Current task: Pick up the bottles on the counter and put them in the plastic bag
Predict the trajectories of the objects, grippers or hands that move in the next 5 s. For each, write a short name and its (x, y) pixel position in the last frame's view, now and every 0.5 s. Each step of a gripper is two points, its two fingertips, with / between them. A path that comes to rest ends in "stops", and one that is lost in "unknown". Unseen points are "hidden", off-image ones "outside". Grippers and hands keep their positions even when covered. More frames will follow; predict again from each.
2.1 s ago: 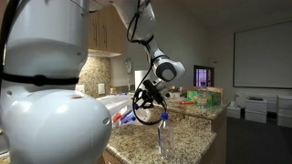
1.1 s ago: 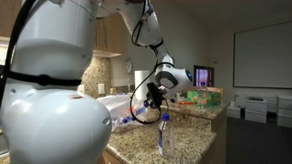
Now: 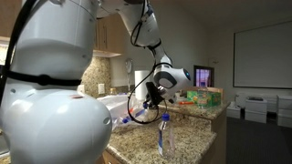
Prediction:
clear water bottle with blue cap: (134, 113) (118, 117) (114, 120) (114, 122) (119, 122) (122, 122) (124, 121) stops
white plastic bag: (120, 112) (116, 112) (112, 113) (111, 113) (114, 113) (118, 113) (121, 113) stops
gripper: (145, 108)/(144, 104) (128, 114)/(127, 109) (114, 117)/(113, 113) (126, 119)/(124, 115) (134, 119)/(132, 113) (143, 119)/(137, 110) (148, 117)/(142, 108) (150, 114)/(144, 104) (146, 109)/(141, 98) (139, 108)/(134, 97) (132, 113)/(128, 101)

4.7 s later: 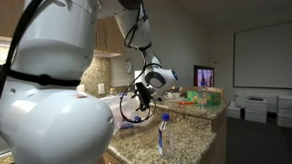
gripper: (136, 110)/(132, 99) (129, 113)/(126, 102) (125, 120)/(122, 108) (124, 120)/(122, 108) (121, 116)/(121, 105) (124, 105)/(124, 101) (127, 93)/(127, 93) (129, 95)/(129, 95) (130, 96)/(130, 94) (131, 97)/(127, 90) (143, 96)/(136, 85)

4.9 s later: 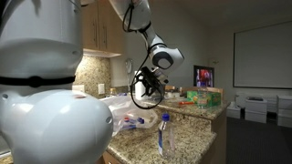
clear water bottle with blue cap: (167, 137) (167, 137) (167, 137) (167, 137) (167, 137) (166, 137) (166, 137) (165, 137) (158, 128) (149, 119) (135, 116)
gripper: (141, 96)/(134, 85) (153, 95)/(142, 85) (165, 99)/(150, 92) (183, 97)/(164, 93) (178, 100)/(159, 97) (174, 114)/(156, 109) (172, 120)/(158, 115) (168, 122)/(162, 120) (169, 120)/(163, 118) (156, 109)/(152, 105) (134, 113)/(133, 109)

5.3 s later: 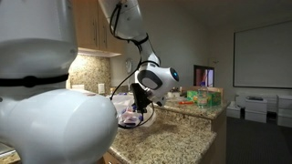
clear water bottle with blue cap: (127, 115) (122, 111) (121, 112) (121, 114) (120, 116) (124, 118) stops
gripper: (134, 112)/(133, 107) (131, 107)/(131, 102) (117, 114)/(118, 109) (117, 112)/(118, 106) (120, 114)/(121, 103) (127, 116)/(126, 103) (137, 111)/(131, 99) (148, 101)/(135, 94) (157, 100)/(140, 97) (164, 99)/(145, 97) (170, 100)/(150, 98)

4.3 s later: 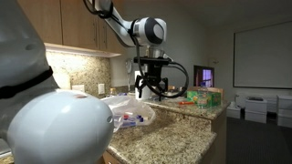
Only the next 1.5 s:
gripper: (160, 101)/(141, 98) (170, 99)/(150, 97) (165, 103)/(145, 99) (164, 103)/(144, 100)

